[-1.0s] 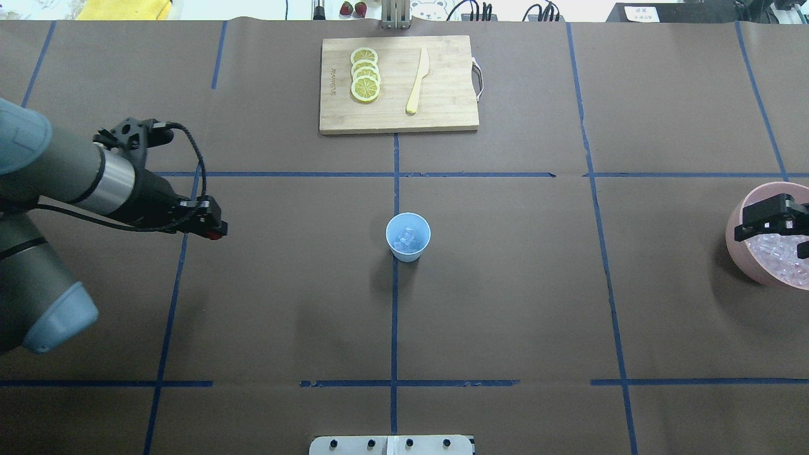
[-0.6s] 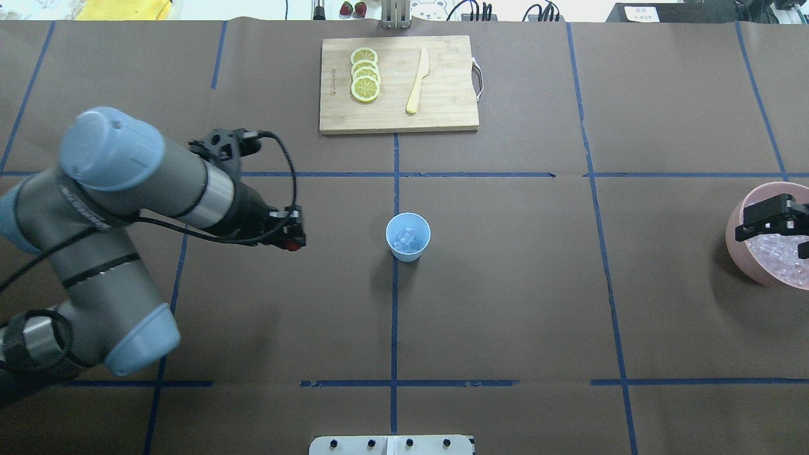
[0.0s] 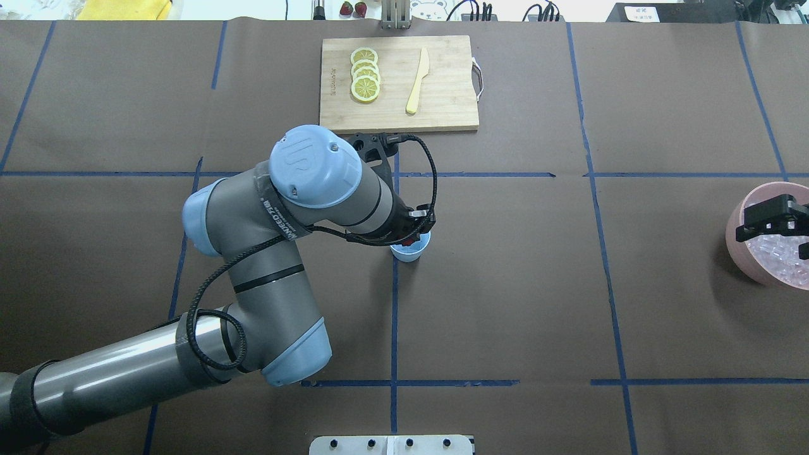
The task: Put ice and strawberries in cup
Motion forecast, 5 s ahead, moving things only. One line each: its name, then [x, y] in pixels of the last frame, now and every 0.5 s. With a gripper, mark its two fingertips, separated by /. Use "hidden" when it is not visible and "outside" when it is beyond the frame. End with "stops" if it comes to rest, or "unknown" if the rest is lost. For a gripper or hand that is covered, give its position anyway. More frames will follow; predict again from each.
left gripper: [418, 238]/[401, 236] [421, 235]/[403, 235] [427, 230]/[398, 230] [411, 228]/[381, 227] [324, 229]/[298, 226] [185, 221]/[159, 216] outside outside outside outside outside
right gripper: [740, 235]/[803, 252] [740, 235]/[803, 252] [740, 235]/[803, 252] [745, 234]/[805, 251] [770, 230]/[808, 247] [805, 224]/[808, 240] outside outside outside outside outside

